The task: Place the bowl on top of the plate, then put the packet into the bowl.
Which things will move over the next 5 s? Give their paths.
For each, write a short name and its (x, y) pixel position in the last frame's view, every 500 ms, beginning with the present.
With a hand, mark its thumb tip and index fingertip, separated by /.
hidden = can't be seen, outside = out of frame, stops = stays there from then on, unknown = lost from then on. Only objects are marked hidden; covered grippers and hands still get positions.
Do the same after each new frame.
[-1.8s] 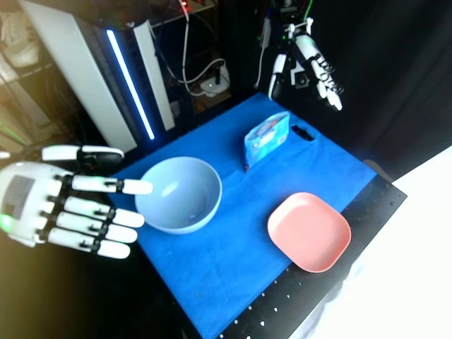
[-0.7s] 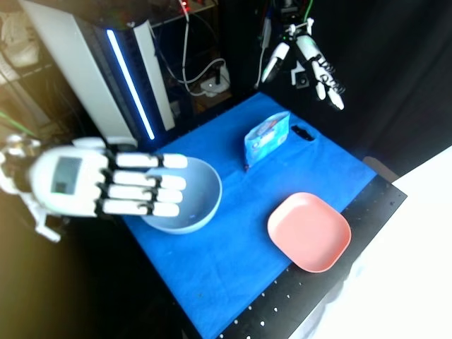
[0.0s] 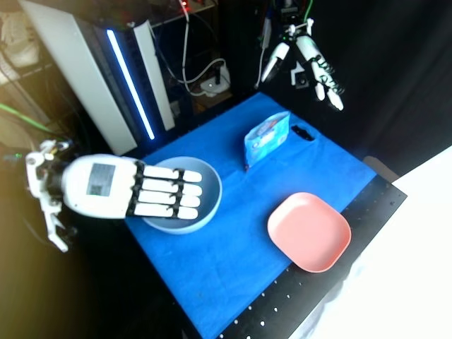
light blue bowl: (179, 196) (181, 195) (183, 195) (186, 196) (182, 204) (184, 208) (194, 210) (210, 213) (199, 212) (206, 203) (211, 200)
left robot hand: (144, 168)/(201, 177) (152, 173)/(200, 182) (160, 174)/(200, 184) (167, 161)/(203, 177) (167, 166)/(196, 184) (172, 164)/(198, 185) (185, 159)/(212, 182) (205, 160)/(232, 181) (199, 161)/(223, 183) (197, 151)/(236, 176) (190, 153)/(230, 178)

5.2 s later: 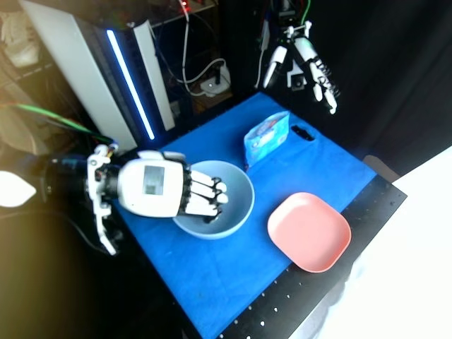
light blue bowl: (211, 200) (217, 205) (196, 215) (205, 216) (235, 210) (265, 205) (292, 202) (315, 204) (315, 213) (325, 227) (327, 223)
left robot hand: (185, 158)/(220, 182) (183, 183)/(217, 191) (186, 185)/(214, 200) (197, 183)/(225, 198) (221, 176)/(248, 191) (245, 170)/(271, 184) (267, 169)/(290, 181) (286, 175)/(303, 185) (287, 183)/(302, 193) (291, 189)/(312, 201) (295, 186)/(320, 202)

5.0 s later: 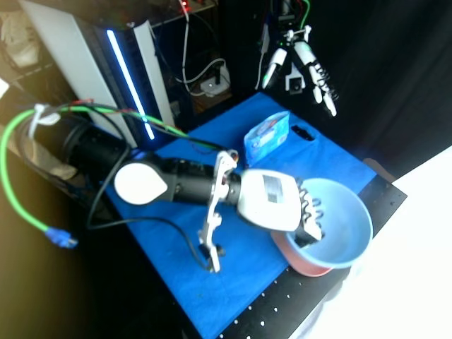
blue wet wipes packet: (267, 140) (267, 140) (267, 140) (267, 140) (267, 140) (278, 130) (292, 119) (323, 116) (338, 164) (340, 214) (340, 223)
left robot hand: (295, 186)/(320, 202) (288, 181)/(322, 194) (268, 176)/(327, 197) (241, 150)/(314, 166) (199, 132)/(257, 153) (187, 135)/(237, 155) (183, 142)/(230, 160) (182, 147)/(226, 165) (185, 152)/(229, 172) (187, 155)/(230, 174) (170, 152)/(203, 178)
right robot hand: (263, 88)/(319, 103) (263, 88)/(319, 104) (263, 89)/(320, 103) (266, 95)/(328, 105) (256, 107)/(316, 131) (268, 105)/(310, 130) (288, 99)/(307, 122) (317, 99)/(327, 121) (330, 147)/(347, 175) (313, 168)/(381, 209) (290, 141)/(365, 169)

